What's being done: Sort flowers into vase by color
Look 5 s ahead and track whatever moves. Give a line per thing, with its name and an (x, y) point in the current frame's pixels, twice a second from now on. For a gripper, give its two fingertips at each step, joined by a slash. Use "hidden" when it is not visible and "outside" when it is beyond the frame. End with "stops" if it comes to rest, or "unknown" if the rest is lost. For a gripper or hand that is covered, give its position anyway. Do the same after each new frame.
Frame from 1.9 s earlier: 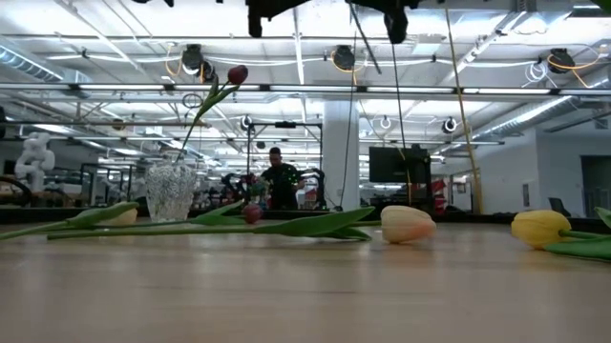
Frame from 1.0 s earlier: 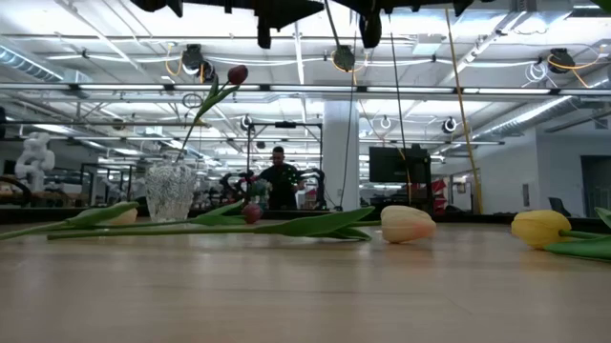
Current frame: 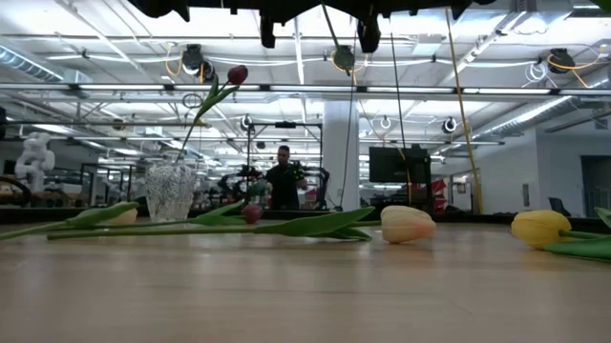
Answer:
dark purple tulip: (330, 23) (330, 25) (271, 24) (212, 23) (178, 21) (180, 33) (184, 62) (180, 93) (179, 107) (185, 112) (192, 116)
robot's left gripper: outside outside outside (209, 13)/(210, 12) (175, 44)/(176, 43) (184, 48)/(184, 48) (189, 75)/(190, 75) (181, 109)/(182, 109) (177, 118)/(181, 117) (180, 119)/(184, 117) (176, 123)/(190, 118)
robot's right gripper: outside (324, 2)/(324, 3) (349, 11)/(349, 28) (377, 29)/(379, 43) (377, 27)/(379, 42) (376, 26)/(378, 41) stops

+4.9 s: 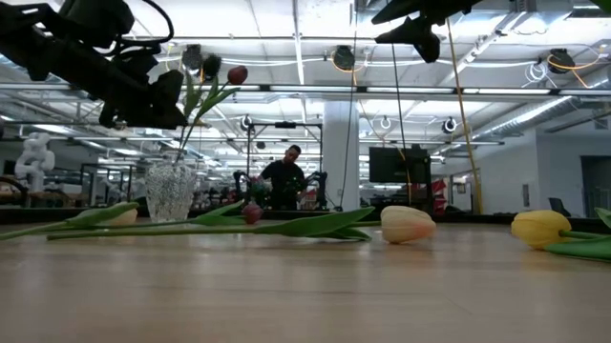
pale cream tulip: (81, 221) (81, 221) (81, 221) (81, 221) (81, 221) (81, 221) (81, 221) (88, 214) (155, 141) (281, 20) (328, 25)
robot's left gripper: (176, 125)/(187, 121) (178, 113)/(194, 106) (172, 74)/(188, 63) (177, 70)/(194, 52) (187, 100)/(211, 79) (89, 166)/(133, 156) (36, 225)/(93, 222) (46, 238)/(58, 238) (155, 152)/(156, 152) (291, 8)/(291, 7) outside
robot's right gripper: (374, 23)/(377, 39) (374, 23)/(377, 39) (374, 23)/(377, 39) (383, 39)/(386, 54) (440, 84)/(448, 95) (468, 99)/(477, 108) (469, 100)/(476, 108) (469, 99)/(476, 108) (464, 98)/(471, 107) (471, 58)/(476, 70) outside

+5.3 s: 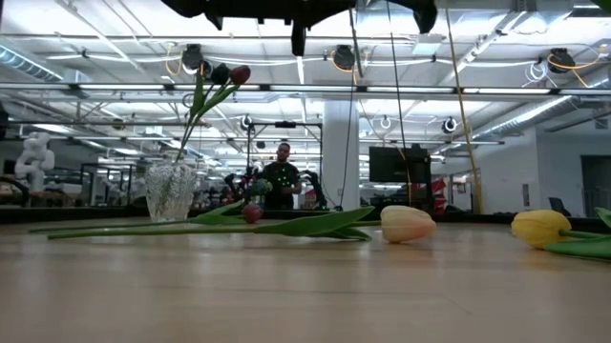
pale cream tulip: (354, 27) (353, 27) (347, 33) (383, 26) (419, 18) (456, 12) (494, 16) (533, 19) hidden hidden hidden
robot's left gripper: (352, 1)/(352, 1) outside (349, 13)/(349, 13) (349, 15)/(349, 10) (346, 28)/(349, 12) (342, 34)/(346, 19) (343, 33)/(347, 17) (343, 37)/(346, 21) (344, 38)/(348, 22) (344, 38)/(348, 22) (346, 35)/(350, 18)
robot's right gripper: outside outside outside/(336, 3) outside outside outside outside outside outside outside outside

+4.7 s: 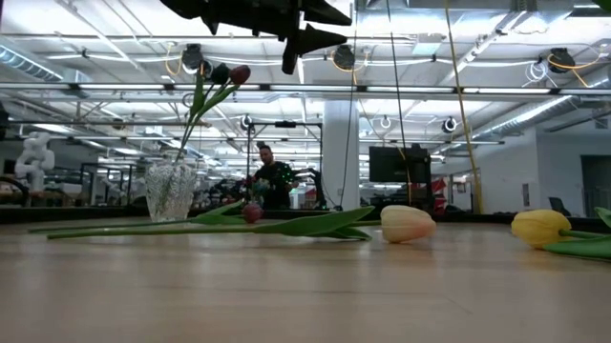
robot's left gripper: (344, 38)/(348, 22) (347, 34)/(351, 17) (347, 34)/(351, 16) (347, 34)/(351, 16) (347, 34)/(351, 16) (347, 34)/(351, 16) (347, 34)/(351, 16) (345, 39)/(350, 22) (344, 43)/(350, 26) (349, 32)/(357, 14) (339, 15)/outside

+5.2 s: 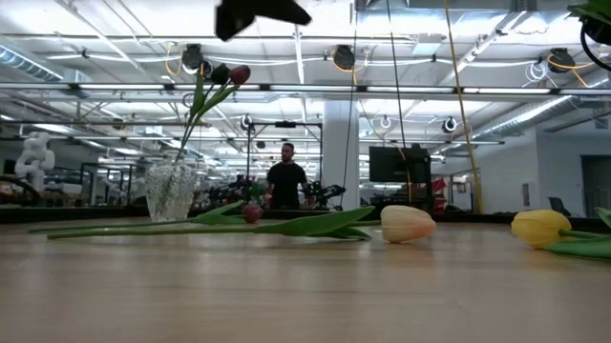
yellow tulip: (567, 235) (567, 235) (567, 235) (567, 235) (567, 236) (568, 236) (564, 237) (540, 248) (468, 196) (342, 132) (220, 224)
peach tulip: (286, 227) (286, 227) (286, 227) (286, 227) (286, 227) (286, 227) (286, 227) (286, 227) (270, 226) (243, 226) (240, 226)
dark purple tulip: hidden hidden hidden hidden hidden hidden hidden hidden (514, 197) (475, 91) (422, 101)
robot's left gripper: (310, 19)/outside outside outside outside outside outside outside outside (447, 164)/(447, 164) (371, 30)/(372, 29) (373, 62)/(373, 62)

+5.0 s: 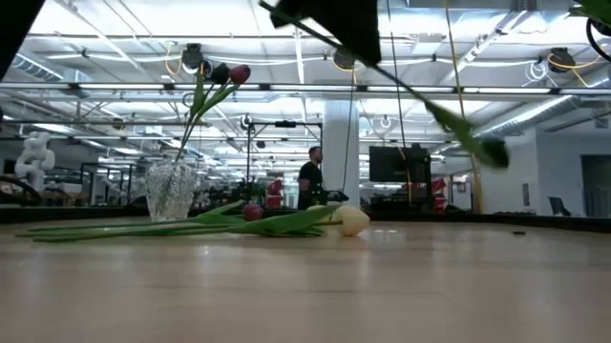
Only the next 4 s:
dark purple tulip: (422, 101) (399, 118) (377, 136) (368, 143) (370, 133) (412, 158) (458, 209) (464, 237) (464, 237)
robot's left gripper: (373, 62)/(373, 62) (355, 79)/(355, 79) (357, 113)/(357, 113) (355, 121)/(355, 121) (355, 115)/(355, 115) (413, 104)/(413, 104) (441, 110)/(441, 110) (475, 100)/(478, 97) (453, 110)/(477, 84)

